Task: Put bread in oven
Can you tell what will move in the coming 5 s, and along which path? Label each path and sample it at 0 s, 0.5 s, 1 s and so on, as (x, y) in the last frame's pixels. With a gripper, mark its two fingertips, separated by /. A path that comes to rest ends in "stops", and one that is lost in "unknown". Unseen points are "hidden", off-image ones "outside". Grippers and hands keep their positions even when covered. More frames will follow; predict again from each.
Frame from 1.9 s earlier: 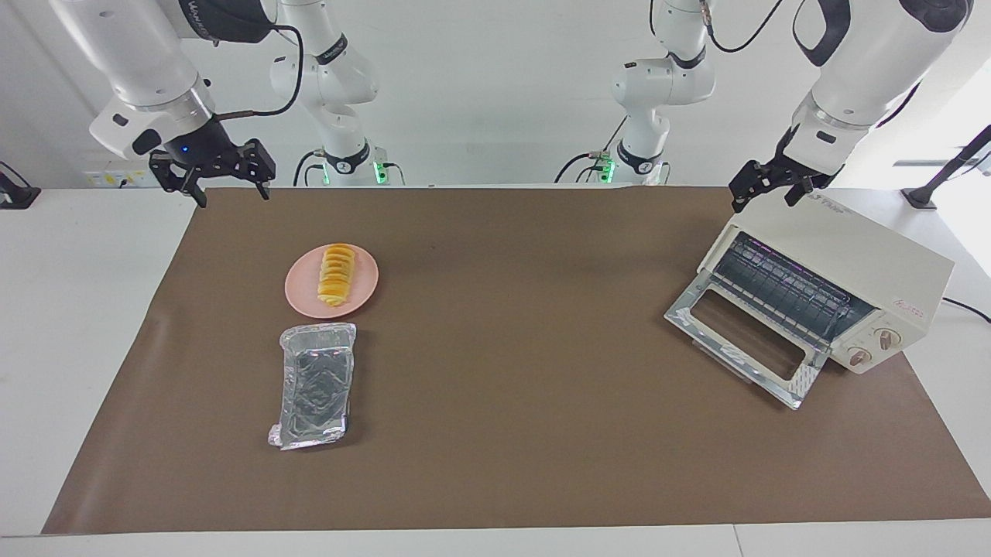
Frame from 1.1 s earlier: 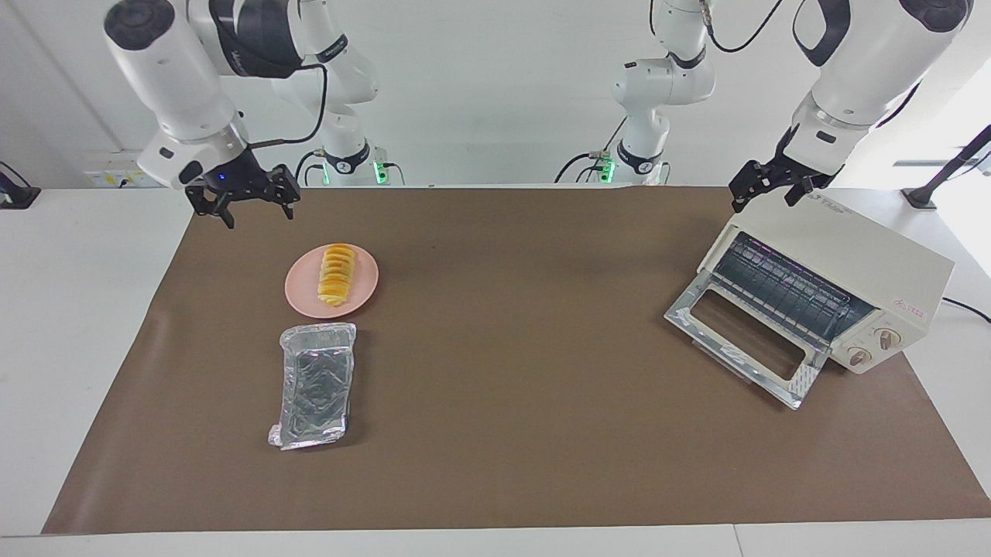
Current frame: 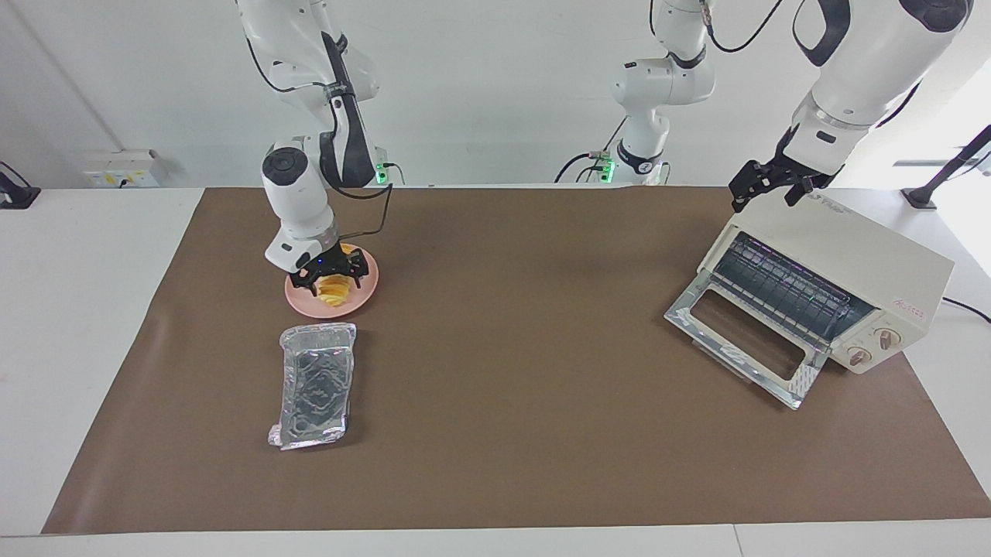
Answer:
yellow ridged bread: (336, 274) (336, 274) (319, 269) (320, 355) (324, 385) (327, 388) (327, 388) (331, 383) (388, 346) (512, 320) (553, 320)
aluminium foil tray: (316, 385) (316, 385) (316, 385) (316, 385) (316, 385) (315, 383) (314, 382) (319, 375) (376, 336) (504, 310) (548, 311)
robot's right gripper: (316, 294)/(356, 287) (331, 293)/(343, 291) (307, 291)/(312, 290) (304, 385)/(309, 384) (315, 413)/(321, 411) (268, 401)/(311, 392) (259, 420)/(305, 409) (286, 408)/(292, 407) (318, 361)/(319, 361) (497, 319)/(498, 319) (519, 336)/(520, 336)

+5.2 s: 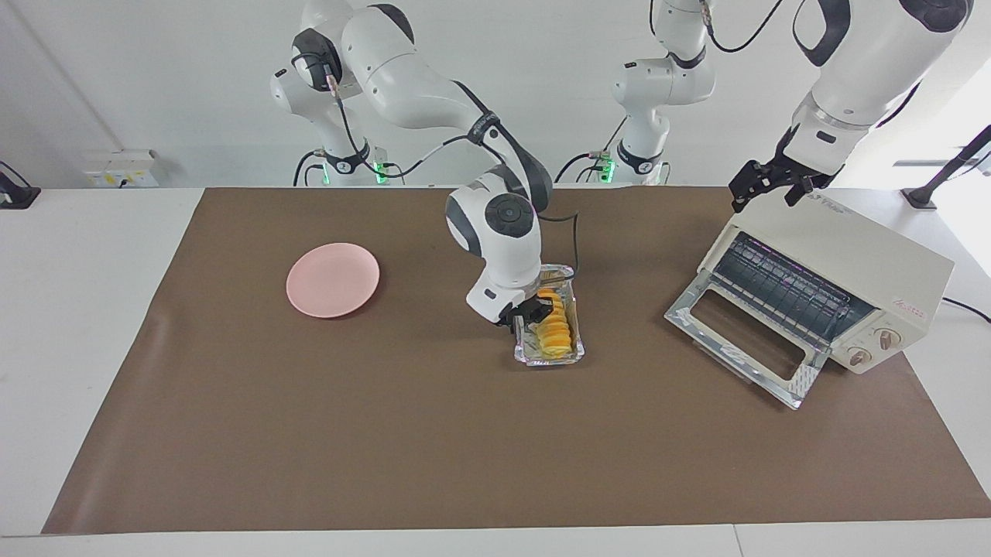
yellow ridged bread: (551, 322) (551, 322) (551, 322) (551, 322) (551, 322) (550, 323) (583, 329) (709, 325) (778, 309) (791, 296) (796, 292)
aluminium foil tray: (547, 314) (547, 314) (547, 314) (547, 314) (547, 314) (545, 314) (581, 320) (704, 315) (774, 304) (789, 296) (794, 292)
robot's left gripper: (740, 209)/(789, 202) (734, 209)/(784, 202) (619, 236)/(670, 238) (508, 308)/(551, 308) (511, 314)/(529, 314) (512, 312)/(515, 312) (537, 317)/(538, 317) (664, 317)/(665, 317) (735, 317)/(736, 316) (761, 308)/(762, 308) (768, 305)/(769, 304)
robot's right gripper: (513, 332)/(522, 331) (413, 313)/(462, 313) (261, 286)/(320, 281) (229, 206)/(288, 202) (220, 191)/(277, 188) stops

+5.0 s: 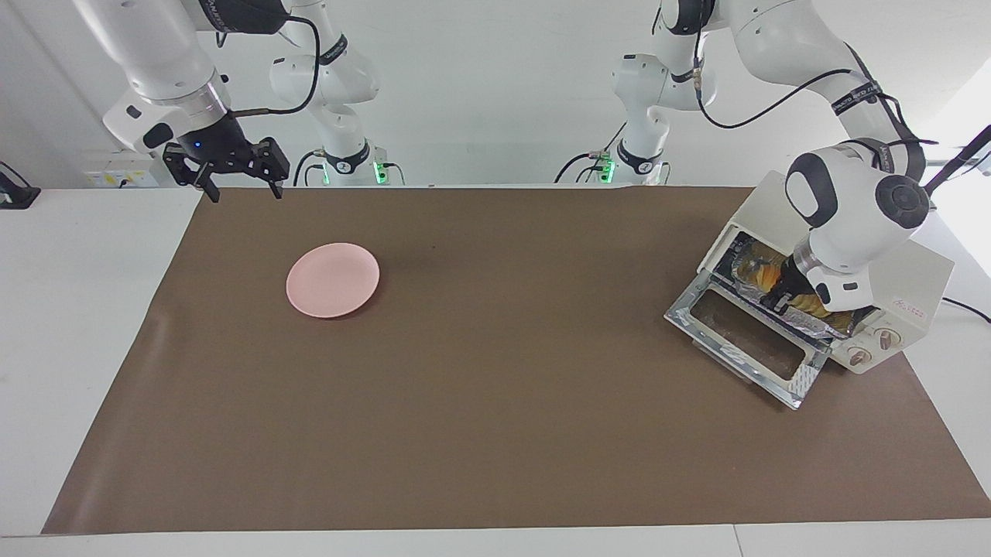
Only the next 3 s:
robot's left gripper: (768, 305)/(769, 304) (769, 315)/(777, 303) (780, 330)/(801, 298) (774, 261)/(814, 245) (740, 215)/(788, 212) (734, 196)/(784, 195) (731, 202)/(781, 201)

